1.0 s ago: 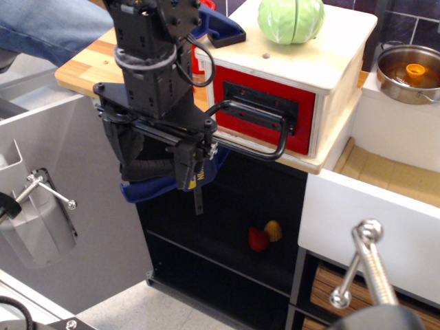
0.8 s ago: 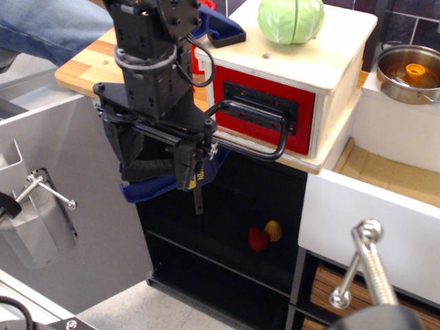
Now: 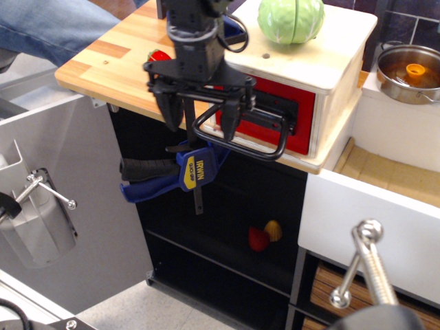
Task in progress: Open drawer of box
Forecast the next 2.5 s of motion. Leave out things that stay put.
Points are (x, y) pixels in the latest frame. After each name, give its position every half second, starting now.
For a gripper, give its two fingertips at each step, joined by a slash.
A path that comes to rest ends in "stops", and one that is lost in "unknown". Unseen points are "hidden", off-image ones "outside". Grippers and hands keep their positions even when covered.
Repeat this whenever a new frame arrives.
red-fronted wooden drawer with black handle: (261, 113) (261, 113) (261, 113) (255, 122) (250, 131) (239, 147)
black robot gripper: (173, 131)/(228, 141) (193, 134)/(247, 144) (212, 134)/(266, 149) (200, 156)/(255, 173) (188, 178)/(243, 197) (169, 204)/(223, 226)

